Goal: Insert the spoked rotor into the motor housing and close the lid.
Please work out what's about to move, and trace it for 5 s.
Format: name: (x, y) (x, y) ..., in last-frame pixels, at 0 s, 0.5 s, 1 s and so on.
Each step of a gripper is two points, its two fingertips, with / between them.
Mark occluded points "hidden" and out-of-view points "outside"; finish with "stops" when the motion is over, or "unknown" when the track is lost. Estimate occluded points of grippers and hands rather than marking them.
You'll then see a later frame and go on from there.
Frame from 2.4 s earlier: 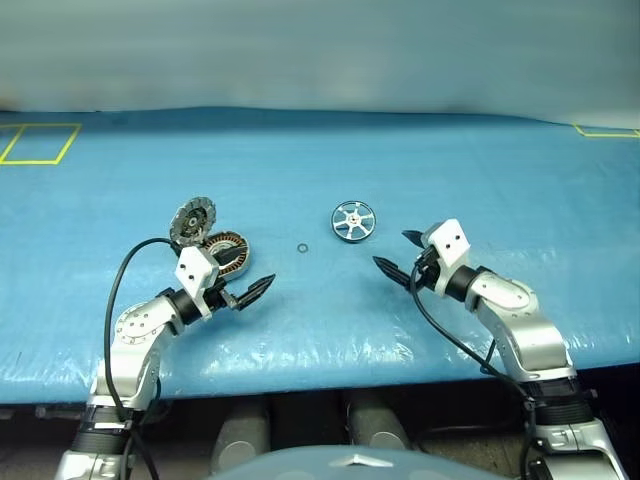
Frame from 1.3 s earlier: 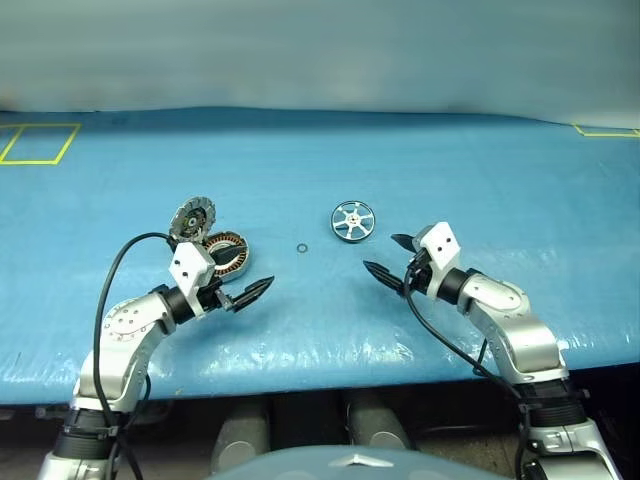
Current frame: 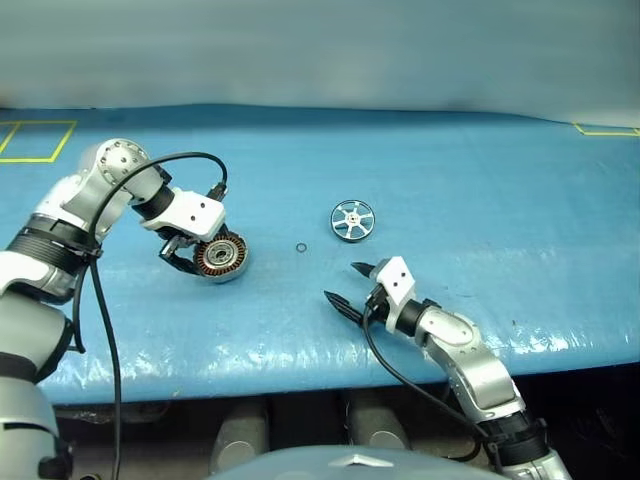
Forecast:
motor housing with copper coils: (223, 257) (223, 257) (223, 257) (223, 257) (232, 262) (242, 269) (253, 275) (260, 278) (265, 280) stops
round metal motor lid: (193, 221) (193, 221) (193, 221) (193, 221) (206, 224) (222, 228) (238, 232) (250, 232) (261, 234) (267, 235) (267, 235)
left gripper: (228, 235)/(203, 274) (214, 255)/(192, 294) (222, 247)/(202, 287) (217, 253)/(199, 292) (227, 256)/(209, 295) (242, 258)/(222, 297) (257, 259)/(236, 298) (262, 263)/(237, 297) (269, 267)/(239, 298) (268, 267)/(238, 296) (261, 262)/(253, 291)
right gripper: (324, 291)/(351, 264) (330, 289)/(358, 262) (331, 292)/(357, 264) (331, 292)/(358, 264) (333, 291)/(360, 263) (335, 290)/(362, 262) (337, 289)/(364, 261) (337, 288)/(364, 260) (336, 287)/(364, 259) (331, 284)/(358, 257) (314, 274)/(340, 249)

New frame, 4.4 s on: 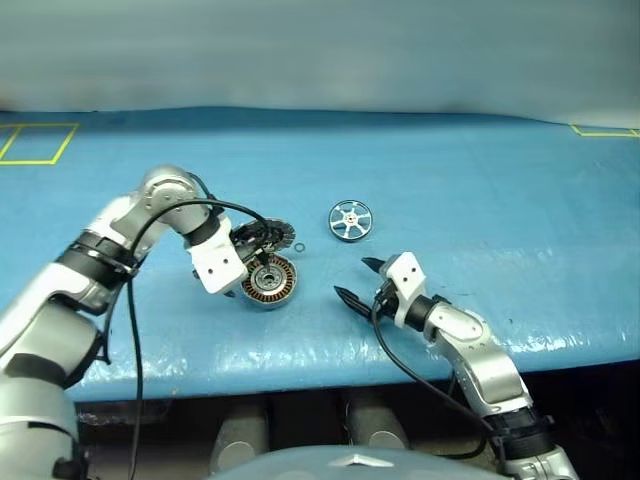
small ring washer: (301, 247) (301, 247) (301, 247) (299, 247) (304, 249) (302, 261) (269, 275) stops
left gripper: (269, 268)/(235, 297) (262, 263)/(250, 292) (256, 258)/(264, 287) (252, 253)/(274, 283) (246, 254)/(268, 283) (241, 262)/(263, 291) (238, 270)/(259, 303) stops
right gripper: (334, 286)/(361, 259) (317, 276)/(344, 251) (300, 265)/(326, 243) (290, 254)/(311, 241) (300, 253)/(307, 245) (297, 265)/(304, 255) (265, 277)/(274, 264) (258, 285)/(265, 274) (259, 284)/(266, 272) (261, 283)/(268, 269) (262, 284)/(272, 266)

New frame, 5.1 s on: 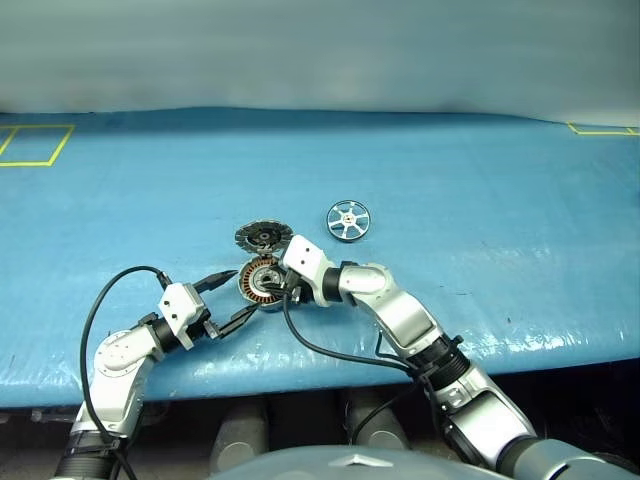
spoked rotor: (348, 221) (349, 221) (350, 220) (350, 220) (350, 225) (318, 256) (285, 272) (277, 269) (273, 268) (268, 268) (262, 271)
left gripper: (238, 271)/(260, 303) (246, 268)/(267, 301) (254, 266)/(275, 299) (257, 267)/(277, 301) (256, 270)/(277, 304) (256, 272)/(277, 307) (251, 273)/(273, 308) (242, 279)/(266, 308) (236, 281)/(261, 310) stops
right gripper: (262, 286)/(271, 266) (297, 264)/(306, 247) (331, 242)/(340, 228) (353, 229)/(361, 218) (354, 233)/(361, 224) (326, 265)/(332, 258) (296, 282)/(300, 275) (287, 278)/(292, 270) (283, 277)/(288, 269) (276, 277)/(282, 270) (271, 280)/(277, 270)

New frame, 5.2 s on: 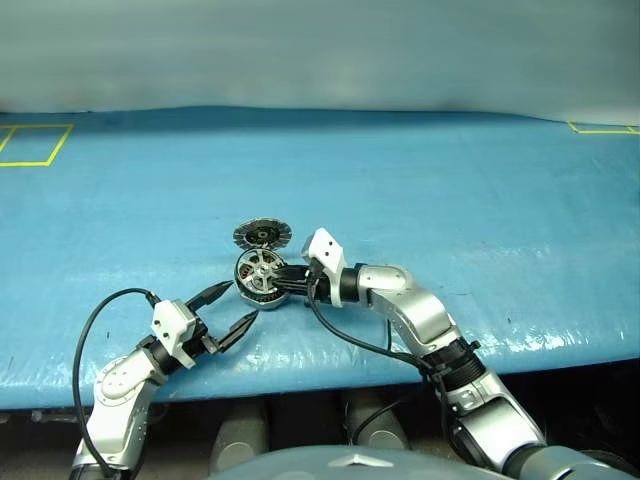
round metal motor lid: (262, 234) (261, 234) (260, 234) (260, 234) (260, 234) (260, 234) (260, 234) (260, 234) (260, 234) (260, 234) (261, 254)
right gripper: (270, 282)/(275, 270) (265, 278)/(272, 262) (261, 271)/(266, 258) (259, 272)/(263, 259) (260, 272)/(264, 260) (260, 271)/(264, 260) (262, 277)/(267, 263) (260, 280)/(268, 260) (271, 267)/(282, 250) (320, 220)/(325, 215) (284, 241)/(289, 236)

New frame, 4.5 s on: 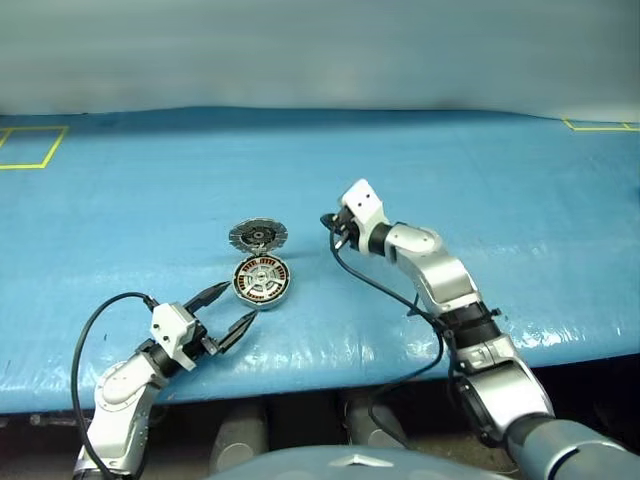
round metal motor lid: (260, 234) (261, 254) (261, 271) (262, 277) (262, 278) (259, 280) stops
left gripper: (231, 281)/(257, 310) (230, 280)/(258, 313) (229, 278)/(257, 313) (226, 271)/(255, 305) (227, 273)/(256, 304) (231, 279)/(258, 308) (229, 282)/(257, 310) (227, 283)/(256, 311) (223, 287)/(251, 314) stops
right gripper: (320, 220)/(325, 215) (284, 241)/(289, 236) (256, 259)/(260, 254) (254, 268)/(258, 263) (251, 284)/(262, 261) (248, 288)/(263, 259) (249, 281)/(260, 262) (241, 294)/(261, 258) (243, 286)/(258, 262) (244, 282)/(257, 262) (239, 292)/(258, 257)

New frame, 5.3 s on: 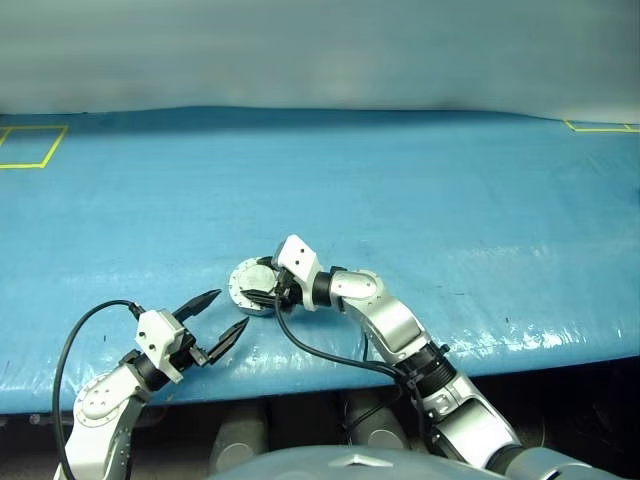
motor housing with copper coils: (257, 287) (257, 287) (256, 287) (257, 287) (259, 285) (261, 284) (262, 283) (262, 283) (261, 281) (269, 269) (284, 220)
round metal motor lid: (257, 283) (257, 283) (255, 283) (257, 283) (259, 281) (261, 280) (262, 279) (262, 279) (260, 278) (267, 265) (283, 216)
left gripper: (222, 290)/(249, 317) (222, 290)/(249, 318) (220, 292)/(248, 319) (219, 282)/(249, 305) (227, 283)/(246, 297) (234, 284)/(242, 290) (240, 285)/(243, 288) (242, 285)/(245, 287) (241, 287)/(245, 289) (222, 259)/(224, 263) (248, 239)/(250, 244)
right gripper: (240, 291)/(256, 261) (240, 290)/(257, 261) (238, 290)/(256, 261) (239, 290)/(257, 261) (242, 289)/(263, 258) (246, 288)/(269, 254) (256, 264)/(279, 244) (275, 282)/(282, 290) (278, 274)/(284, 284) (285, 262)/(291, 273) (305, 217)/(309, 230)

